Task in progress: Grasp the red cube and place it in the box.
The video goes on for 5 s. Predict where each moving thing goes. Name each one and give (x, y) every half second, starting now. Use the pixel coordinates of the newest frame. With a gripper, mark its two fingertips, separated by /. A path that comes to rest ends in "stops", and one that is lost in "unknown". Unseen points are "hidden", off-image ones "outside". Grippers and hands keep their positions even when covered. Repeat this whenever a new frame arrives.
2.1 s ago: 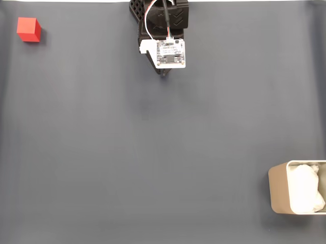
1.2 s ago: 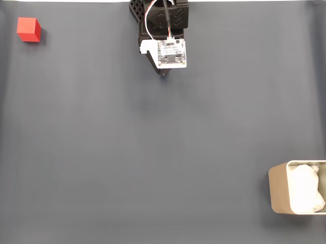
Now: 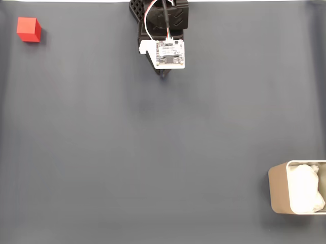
black robot gripper: (161, 76)/(164, 77) (165, 75)/(172, 74) (152, 76)/(160, 76) (138, 77)/(146, 78) (108, 69)/(114, 72) (82, 61)/(87, 65) (55, 50)/(58, 55) (31, 32)/(34, 38) (21, 19)/(22, 26) (13, 9)/(13, 16) outside

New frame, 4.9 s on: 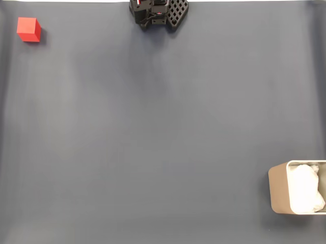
black robot gripper: outside outside (12, 0)/(10, 9) (14, 0)/(11, 16) (16, 0)/(11, 28) (17, 2)/(12, 36) (20, 9)/(14, 42) (23, 14)/(16, 46) (26, 16)/(19, 48) (28, 19)/(22, 51) (31, 22)/(24, 54)

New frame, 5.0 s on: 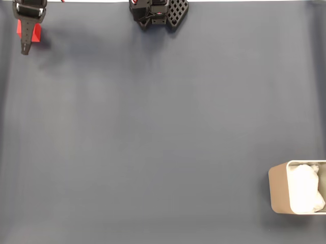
red cube: (29, 29) (29, 31) (29, 33) (29, 33) (29, 33) (29, 33) (29, 33) (29, 33) (30, 34) (21, 41) (18, 56)
black robot gripper: (31, 22)/(24, 54) (31, 24)/(24, 57) (31, 27)/(24, 60) (31, 28)/(25, 60) (32, 28)/(26, 60) (32, 28)/(27, 55) (31, 27)/(27, 50) (31, 27)/(28, 45) (31, 27)/(29, 46) (22, 35)/(21, 53) (17, 50)/(20, 69)

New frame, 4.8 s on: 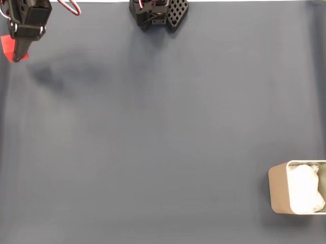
red cube: (15, 48) (22, 68) (43, 91) (69, 112) (112, 128) (155, 141) (192, 145) (229, 150) (258, 160) (288, 170) (305, 176)
black robot gripper: (15, 42)/(16, 61) (20, 64)/(27, 82) (38, 84)/(52, 104) (61, 105)/(82, 123) (102, 124)/(127, 136) (142, 141)/(170, 145) (179, 147)/(208, 146) (214, 155)/(244, 148) (244, 167)/(273, 156) (274, 179)/(302, 165) (291, 185)/(317, 169)

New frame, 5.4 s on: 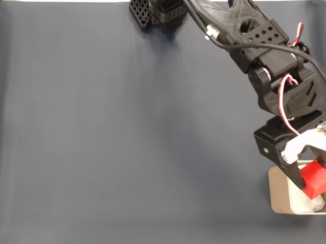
red cube: (316, 179) (325, 179) (325, 182) (325, 185) (311, 183) (297, 182) stops
black robot gripper: (303, 189)/(325, 172) (316, 188)/(325, 172) (320, 192)/(325, 175) (316, 194)/(325, 177) (317, 195)/(325, 171) (318, 197)/(325, 166) (318, 197)/(325, 166) (299, 207)/(325, 181) (249, 199)/(294, 183) (198, 140)/(221, 133) (157, 90)/(162, 92)

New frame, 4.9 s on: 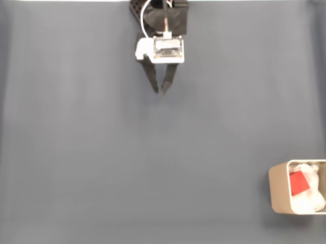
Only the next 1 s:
black robot gripper: (157, 93)/(162, 94) (158, 82)/(162, 84) (158, 74)/(161, 75)

